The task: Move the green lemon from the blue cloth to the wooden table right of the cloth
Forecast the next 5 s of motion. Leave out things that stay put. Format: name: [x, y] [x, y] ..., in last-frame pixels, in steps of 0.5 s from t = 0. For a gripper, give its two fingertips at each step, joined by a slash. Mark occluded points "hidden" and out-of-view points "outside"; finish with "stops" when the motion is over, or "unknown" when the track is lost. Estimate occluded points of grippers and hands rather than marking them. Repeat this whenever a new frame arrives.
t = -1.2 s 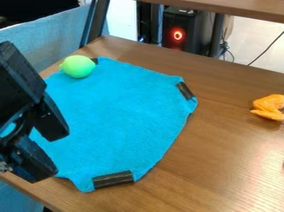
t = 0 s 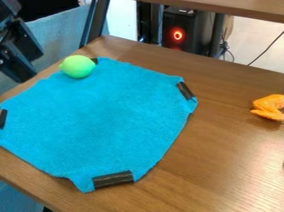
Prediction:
green lemon: [78, 66] [78, 66] [78, 66] [78, 66] [78, 66] [78, 66] [78, 66] [80, 61] [91, 61] [120, 97] [165, 148]
black robot gripper: [28, 78]/[38, 58] [41, 72]/[48, 55] [54, 65]/[59, 52] [66, 58]/[69, 49] [77, 58]/[78, 50] [81, 65]/[82, 56] [83, 72]/[82, 63] [85, 69]/[85, 60] [95, 70]/[97, 60] [120, 111]/[126, 95] [164, 166]/[172, 143]

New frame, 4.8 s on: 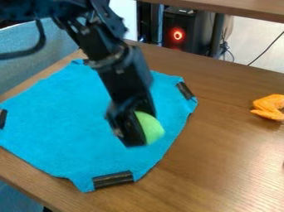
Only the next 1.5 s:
green lemon: [140, 128] [194, 168] [213, 170] [232, 173]
black robot gripper: [136, 145]/[146, 126] [194, 185]/[200, 160] [209, 179]/[213, 154] [223, 172]/[226, 147]

